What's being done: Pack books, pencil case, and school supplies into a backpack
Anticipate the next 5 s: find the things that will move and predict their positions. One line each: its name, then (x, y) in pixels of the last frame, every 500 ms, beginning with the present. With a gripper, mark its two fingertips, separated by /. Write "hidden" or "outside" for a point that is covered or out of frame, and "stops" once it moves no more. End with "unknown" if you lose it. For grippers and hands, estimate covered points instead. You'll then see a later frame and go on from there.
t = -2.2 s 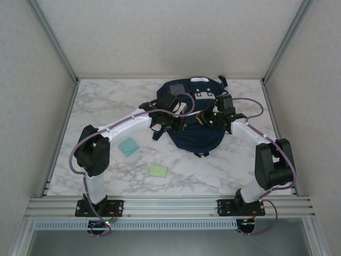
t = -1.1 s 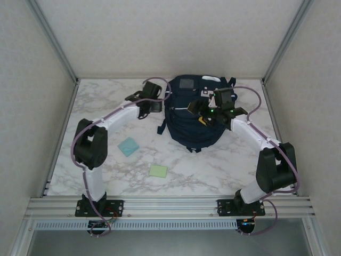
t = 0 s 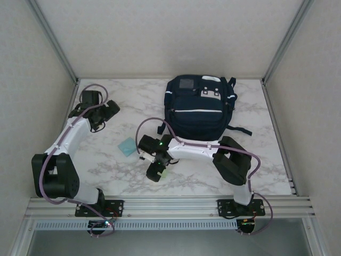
light green notepad: (159, 172) (170, 157) (181, 143) (191, 132) (202, 131) (213, 131) (220, 128) (207, 119) (199, 114) hidden hidden
left gripper: (109, 119)/(116, 106) (125, 117)/(130, 104) (141, 114)/(144, 102) (156, 112)/(157, 101) (168, 117)/(170, 108) (180, 122)/(184, 114) (190, 124)/(195, 118) (194, 113)/(198, 108) (189, 110)/(192, 105) (171, 118)/(173, 110) (154, 126)/(155, 115)
right gripper: (152, 172)/(161, 177) (163, 158)/(172, 162) (174, 144)/(182, 146) (185, 132)/(193, 134) (197, 130)/(204, 133) (209, 128)/(215, 133) (217, 125)/(222, 132) (209, 118)/(214, 128) (204, 115)/(210, 127) (203, 118)/(212, 128) (203, 121)/(214, 130)

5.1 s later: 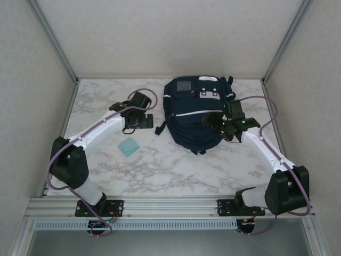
light blue notepad: (128, 147) (128, 147) (128, 147) (129, 149) (129, 150) (129, 150) (132, 145) (143, 129) (151, 119) (153, 122) (162, 124)
left gripper: (150, 128)/(151, 116) (134, 135)/(145, 126) (118, 142)/(139, 135) (122, 148)/(143, 145) (120, 146)/(142, 146) (118, 146)/(142, 149) (123, 144)/(143, 145) (135, 132)/(149, 125) (142, 127)/(154, 114) (143, 130)/(156, 113) (148, 131)/(162, 114)
right gripper: (203, 122)/(215, 130) (203, 121)/(215, 130) (202, 121)/(215, 130) (203, 119)/(215, 129) (203, 118)/(215, 129) (203, 118)/(216, 129) (198, 118)/(211, 128) (176, 122)/(182, 132) (156, 124)/(158, 133) (152, 122)/(155, 131) (163, 120)/(167, 129)

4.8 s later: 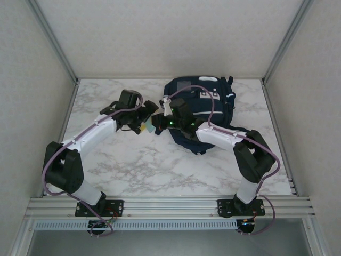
navy backpack: (198, 112) (198, 112) (198, 112) (198, 112) (199, 113) (199, 114) (206, 120) (215, 127) stops
light green notepad: hidden hidden hidden hidden (199, 115) (201, 118) (210, 125) (219, 133) stops
light blue notepad: (152, 124) (178, 125) (204, 125) (230, 126) (216, 117) (207, 114) (211, 120) (217, 127) stops
left gripper: (141, 131)/(156, 112) (159, 131)/(171, 116) (177, 131)/(186, 121) (194, 131)/(201, 125) (197, 117)/(202, 112) (199, 113)/(204, 108) (204, 115)/(209, 109) (209, 119)/(214, 110) (205, 121)/(209, 111) (200, 122)/(205, 113) (183, 121)/(195, 113)
right gripper: (153, 119)/(157, 129) (179, 121)/(183, 129) (204, 122)/(209, 130) (230, 124)/(234, 131) (220, 117)/(224, 124) (210, 114)/(214, 123) (213, 116)/(219, 126) (220, 119)/(227, 130) (224, 121)/(233, 132) (229, 123)/(239, 134) (228, 128)/(238, 139)

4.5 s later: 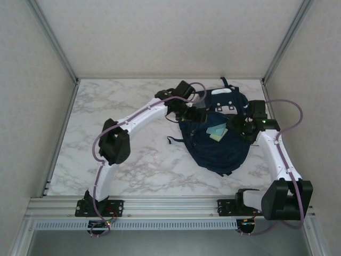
navy backpack: (215, 129) (214, 129) (215, 129) (202, 119) (196, 118) (197, 122) (198, 127) (195, 127) (187, 123) (183, 121) (182, 121)
light green notepad: (218, 134) (218, 134) (217, 134) (208, 124) (201, 123) (201, 127) (201, 132) (197, 133) (194, 130) hidden hidden
light blue notepad: (216, 129) (217, 130) (217, 130) (208, 121) (201, 119) (202, 124) (202, 128) hidden hidden hidden hidden
left gripper: (200, 122)/(205, 113) (183, 121)/(195, 113) (179, 122)/(190, 116) (167, 125)/(173, 118) (161, 132)/(166, 124) (163, 130)/(168, 123) (165, 129)/(170, 122) (163, 126)/(167, 119) (156, 130)/(161, 123) (156, 132)/(162, 124) (160, 130)/(168, 122)
right gripper: (229, 123)/(239, 134) (228, 128)/(238, 139) (227, 131)/(237, 142) (216, 114)/(226, 124) (215, 109)/(224, 121) (215, 120)/(228, 129) (216, 131)/(233, 138) (217, 138)/(232, 143) (216, 127)/(227, 132) (210, 124)/(221, 131) (204, 133)/(215, 142)

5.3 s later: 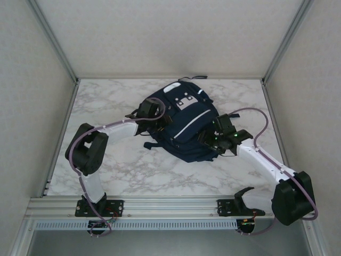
left gripper: (163, 129)/(171, 120) (166, 129)/(174, 122) (167, 128)/(176, 120) (167, 128)/(175, 119) (166, 127)/(174, 118) (166, 127)/(173, 117) (167, 126)/(174, 117) (160, 122)/(170, 112) (160, 128)/(169, 118) (163, 133)/(170, 124) (164, 132)/(171, 123)
right gripper: (200, 139)/(212, 149) (205, 126)/(214, 135) (196, 130)/(208, 138) (182, 129)/(193, 139) (168, 128)/(177, 141) (167, 127)/(177, 141) (179, 136)/(187, 142) (181, 138)/(187, 141) (175, 137)/(182, 141) (173, 137)/(180, 141) (179, 138)/(186, 141)

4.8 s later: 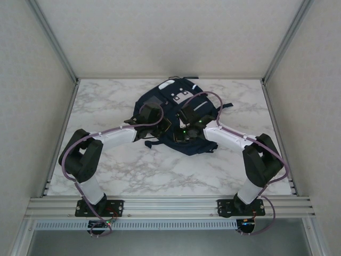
navy backpack: (178, 116) (179, 116) (179, 114) (179, 112) (174, 114) (175, 114) (174, 113) (174, 111) (172, 109) (164, 109) (158, 110)
left gripper: (164, 132)/(171, 123) (164, 131)/(170, 122) (158, 123)/(166, 114) (148, 116)/(158, 105) (139, 128)/(149, 114) (148, 126)/(155, 117) (148, 123)/(154, 115) (147, 120)/(153, 113) (145, 117)/(151, 110) (133, 115)/(144, 103) (136, 125)/(147, 111)
right gripper: (174, 138)/(181, 142) (186, 137)/(193, 140) (185, 134)/(191, 137) (172, 129)/(178, 134) (156, 127)/(163, 130) (163, 131)/(170, 135) (176, 125)/(182, 129) (189, 120)/(195, 124) (198, 114)/(204, 118) (185, 119)/(192, 123) (171, 126)/(179, 132)

